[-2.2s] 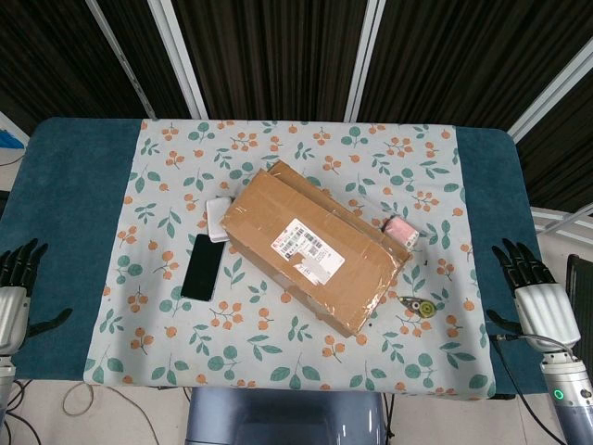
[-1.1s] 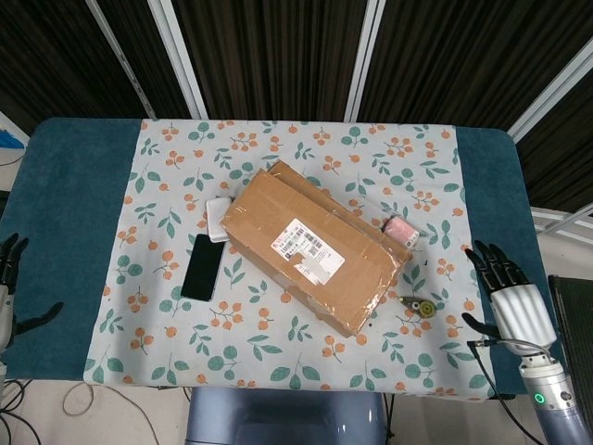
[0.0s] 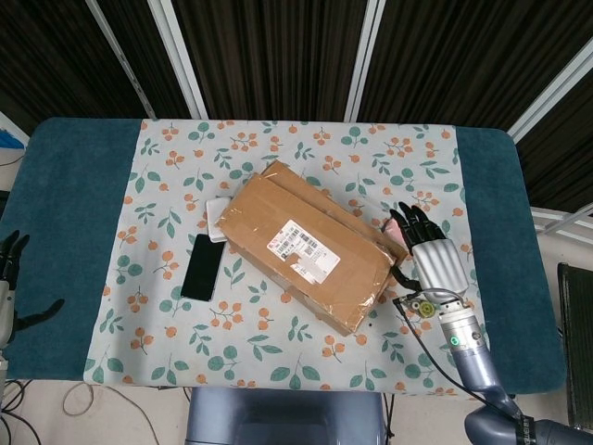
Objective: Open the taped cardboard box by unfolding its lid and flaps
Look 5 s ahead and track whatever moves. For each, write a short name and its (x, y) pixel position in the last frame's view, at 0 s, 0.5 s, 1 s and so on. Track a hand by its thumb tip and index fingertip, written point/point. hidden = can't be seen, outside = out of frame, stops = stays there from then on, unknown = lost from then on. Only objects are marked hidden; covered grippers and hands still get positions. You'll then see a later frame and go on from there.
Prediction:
right robot hand: (392, 267)/(391, 210) (390, 265)/(390, 208) (391, 266)/(392, 207) (387, 271)/(394, 203) (383, 277)/(389, 199) (375, 285)/(378, 200) (348, 305)/(357, 224) (326, 334)/(325, 252) (335, 325)/(336, 245) (349, 325)/(349, 252) (357, 316)/(359, 249)

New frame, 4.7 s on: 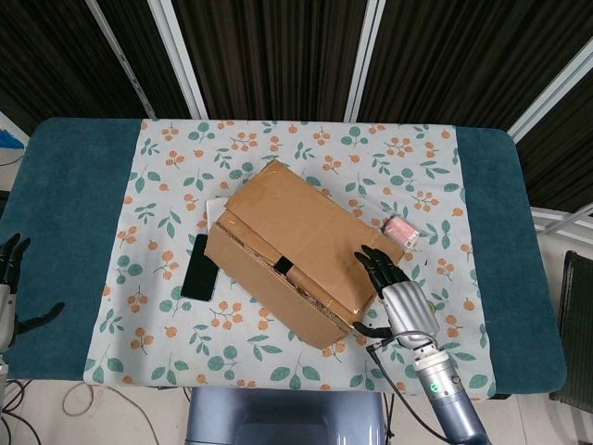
left robot hand: (64, 303)/(30, 238) (66, 304)/(33, 239) (67, 304)/(33, 239) (67, 303)/(34, 239) (66, 302)/(33, 238) (65, 302)/(31, 238) (66, 303)/(33, 238) (67, 304)/(36, 238) (73, 296)/(48, 232) (101, 260)/(101, 206) (148, 223)/(177, 181)
right robot hand: (354, 324)/(355, 253) (359, 311)/(361, 247) (363, 305)/(362, 234) (382, 263)/(399, 191) (406, 226)/(436, 158) (425, 202)/(461, 138) (439, 211)/(472, 146) (474, 261)/(500, 197) (505, 290)/(527, 229) stops

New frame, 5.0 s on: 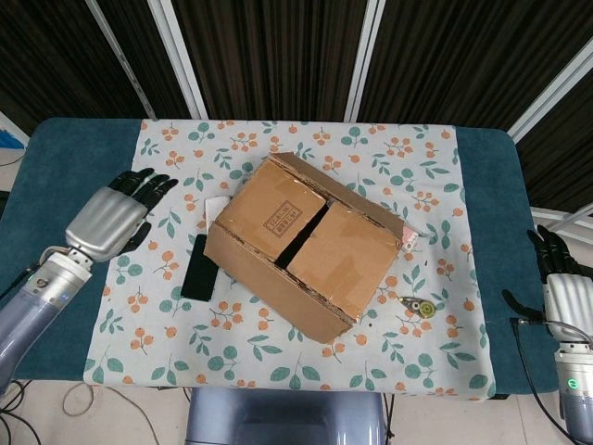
left robot hand: (148, 223)/(177, 181) (212, 226)/(260, 195) (257, 252)/(304, 230) (272, 260)/(318, 239) (270, 265)/(314, 245) (270, 265)/(313, 246) (270, 259)/(315, 240) (265, 247)/(313, 226) (251, 234)/(301, 206) (220, 220)/(268, 187) (175, 210)/(217, 176)
right robot hand: (504, 291)/(528, 231) (506, 289)/(532, 230) (506, 288)/(534, 229) (507, 288)/(536, 229) (507, 287)/(536, 229) stops

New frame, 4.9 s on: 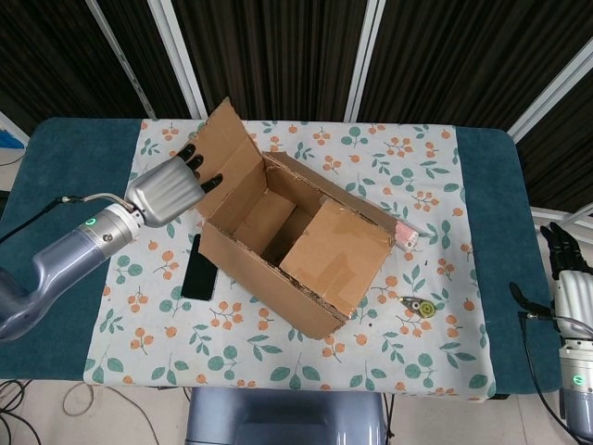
brown cardboard box: (297, 244) (297, 244) (297, 244) (297, 244) (297, 244) (297, 244) (297, 244) (300, 244) (307, 244) stops
left robot hand: (179, 211)/(221, 177) (159, 206)/(201, 170) (128, 218)/(142, 150) (62, 260)/(26, 194) (40, 282)/(0, 221) stops
right robot hand: (511, 284)/(540, 227) (510, 285)/(539, 227) (507, 281)/(534, 222) (484, 257)/(506, 195) (411, 216)/(392, 176) (332, 218)/(309, 200) (302, 228)/(285, 221) (311, 235)/(299, 230) (321, 235)/(312, 232) (331, 228)/(321, 217) (354, 217)/(343, 198)

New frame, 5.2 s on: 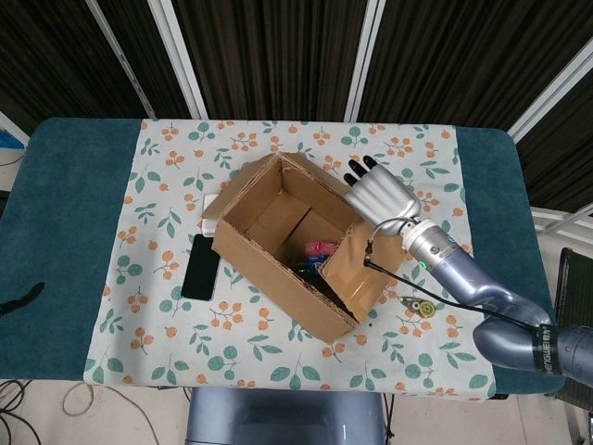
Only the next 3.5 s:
brown cardboard box: (309, 244) (315, 236) (324, 235) (327, 235) (328, 235) stops
right robot hand: (366, 213)/(355, 192) (399, 225)/(388, 199) (406, 239)/(387, 218) (417, 249)/(396, 226) (430, 262)/(407, 234) (443, 284)/(418, 255) (459, 298)/(433, 268) (471, 302)/(446, 271)

